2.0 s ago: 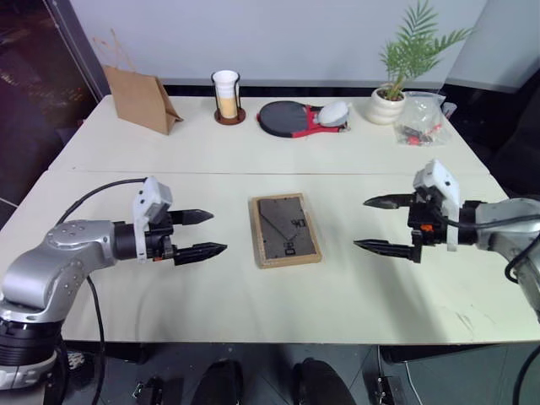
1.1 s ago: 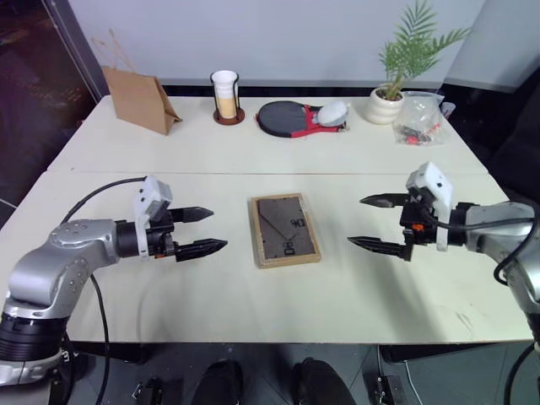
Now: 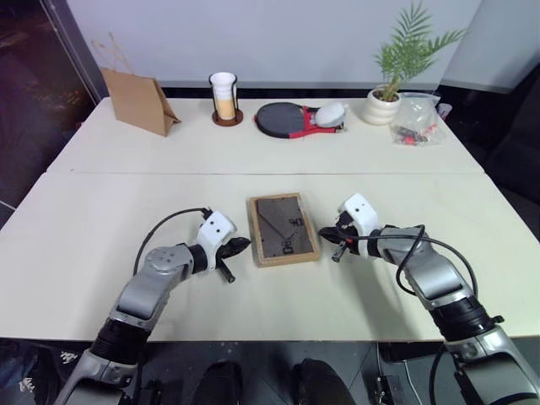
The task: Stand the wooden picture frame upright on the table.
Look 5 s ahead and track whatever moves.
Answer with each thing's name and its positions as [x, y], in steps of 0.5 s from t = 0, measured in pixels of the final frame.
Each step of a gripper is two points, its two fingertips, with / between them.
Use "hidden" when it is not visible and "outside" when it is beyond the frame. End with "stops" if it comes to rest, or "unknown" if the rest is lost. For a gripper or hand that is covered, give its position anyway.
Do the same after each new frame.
wooden picture frame: [284, 230] [273, 236] [270, 238] [269, 237] [266, 235] [262, 232] [263, 233] [270, 236] [272, 233] [270, 229] [269, 225]
left gripper: [249, 241]/[251, 242] [242, 256]/[245, 256] [238, 256]/[240, 256] [214, 260]/[218, 262] [226, 244]/[233, 248] [245, 246]/[250, 244] [247, 244]/[251, 240] [247, 250]/[250, 245] [249, 253]/[252, 247] [249, 251]/[252, 246] [249, 246]/[252, 241]
right gripper: [320, 232]/[317, 233] [305, 246]/[302, 245] [302, 254]/[300, 253] [321, 248]/[319, 248] [307, 250]/[304, 251] [289, 258]/[286, 260] [288, 262]/[285, 264] [298, 229]/[294, 239] [291, 190]/[283, 214] [270, 196]/[256, 227] [269, 194]/[251, 229]

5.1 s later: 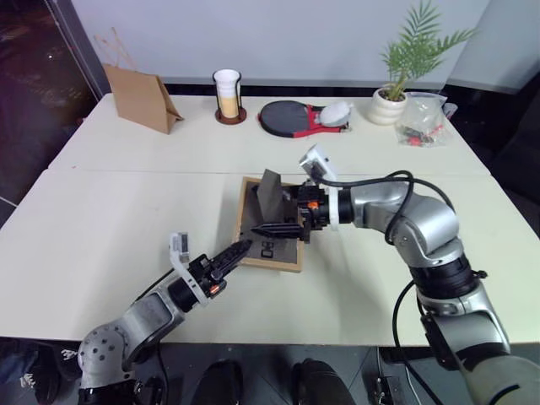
wooden picture frame: [269, 224] [269, 219] [265, 225] [263, 231] [269, 222] [274, 210] [277, 207] [276, 215] [277, 211] [277, 195] [274, 201]
left gripper: [249, 246]/[252, 240] [248, 240]/[251, 235] [245, 247]/[247, 242] [241, 254]/[245, 249] [247, 245]/[250, 240] [251, 233]/[254, 227] [254, 230]/[257, 224] [246, 240]/[249, 237] [212, 235]/[222, 244] [188, 204]/[205, 230] [204, 201]/[217, 231]
right gripper: [268, 194]/[250, 230] [272, 185]/[261, 223] [331, 169]/[316, 200] [305, 202]/[295, 192] [310, 191]/[301, 202] [325, 179]/[316, 191] [295, 197]/[290, 177] [290, 193]/[287, 186] [291, 204]/[288, 207] [292, 215]/[288, 228] [304, 218]/[300, 235]

